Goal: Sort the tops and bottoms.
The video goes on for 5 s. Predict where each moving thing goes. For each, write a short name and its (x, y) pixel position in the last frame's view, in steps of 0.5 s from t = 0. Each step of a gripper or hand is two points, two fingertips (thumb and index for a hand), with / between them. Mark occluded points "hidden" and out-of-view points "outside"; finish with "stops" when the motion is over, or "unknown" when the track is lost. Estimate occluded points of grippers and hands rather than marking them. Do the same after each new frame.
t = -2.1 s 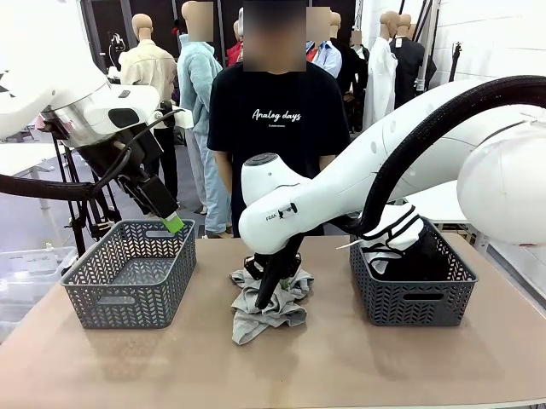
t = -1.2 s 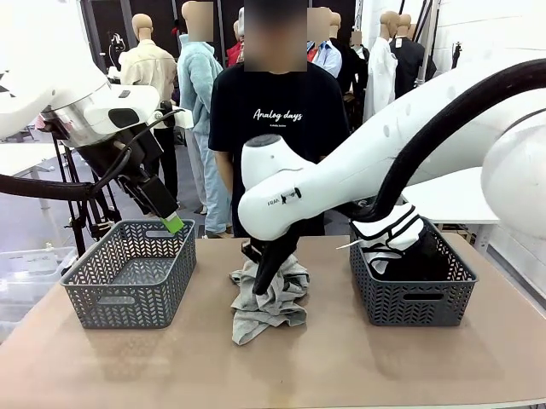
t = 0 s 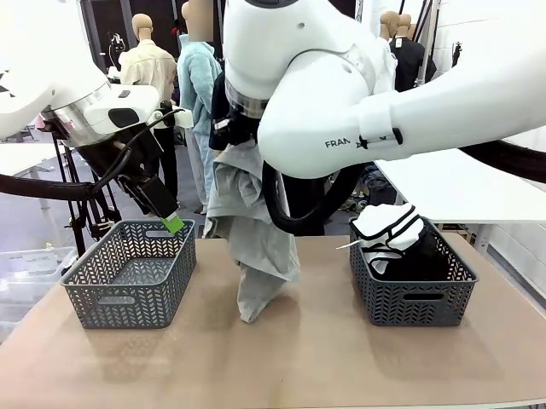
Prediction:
grey garment: (252, 228) (250, 220) (250, 221) (251, 221) (251, 221) (251, 221) (251, 221) (251, 221) (251, 221) (251, 221) (232, 204)
hand on the left: outside outside outside outside outside (180, 200)/(168, 206) (145, 178)/(137, 189) (149, 181)/(142, 193) stops
robot's left gripper: (176, 228)/(152, 211) (176, 228)/(152, 211) (176, 228)/(152, 211) (176, 228)/(152, 211) (176, 228)/(152, 211) (176, 228)/(152, 211) (176, 228)/(152, 211) (176, 228)/(152, 211) (124, 233)/(100, 213) (34, 233)/(6, 211) (12, 229)/outside

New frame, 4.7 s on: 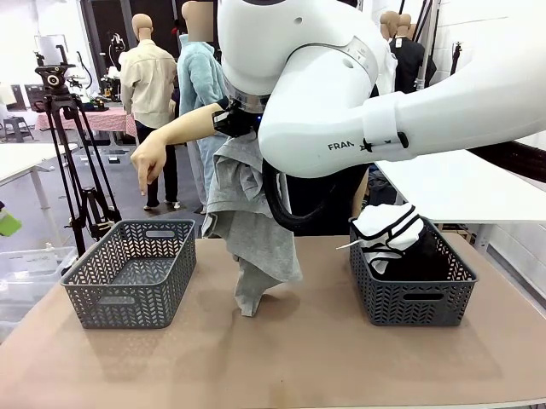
grey garment: (251, 221) (219, 194) (135, 152) (107, 173) (115, 215) (124, 241) (125, 254) (126, 262) stops
hand on the left: (149, 182)/(143, 195) (150, 182)/(144, 194) outside outside (258, 230)/(255, 237) outside outside outside outside outside outside
robot's right gripper: (252, 138)/(248, 139) (212, 116)/(208, 116) (117, 53)/(113, 52) (89, 72)/(85, 71) (125, 148)/(122, 147) (149, 218)/(146, 218) (145, 247)/(142, 247) (139, 244)/(135, 244) (153, 242)/(130, 243) (152, 217)/(112, 215) (152, 216)/(112, 214)

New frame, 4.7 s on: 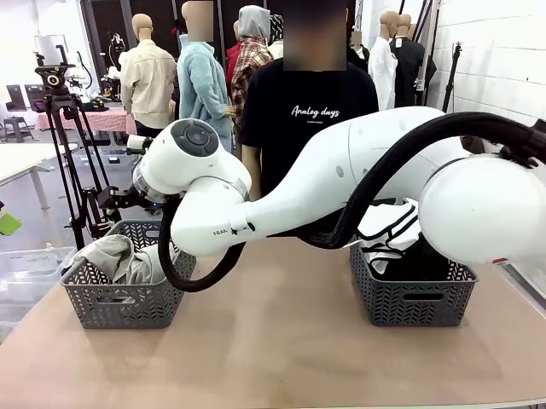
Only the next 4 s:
robot's right gripper: (150, 210)/(110, 208) (152, 217)/(112, 215) (152, 216)/(112, 215) (152, 216)/(112, 215) (152, 216)/(112, 215) (159, 197)/(120, 194) (210, 166)/(171, 163) (263, 134)/(222, 126) (264, 137)/(223, 130)

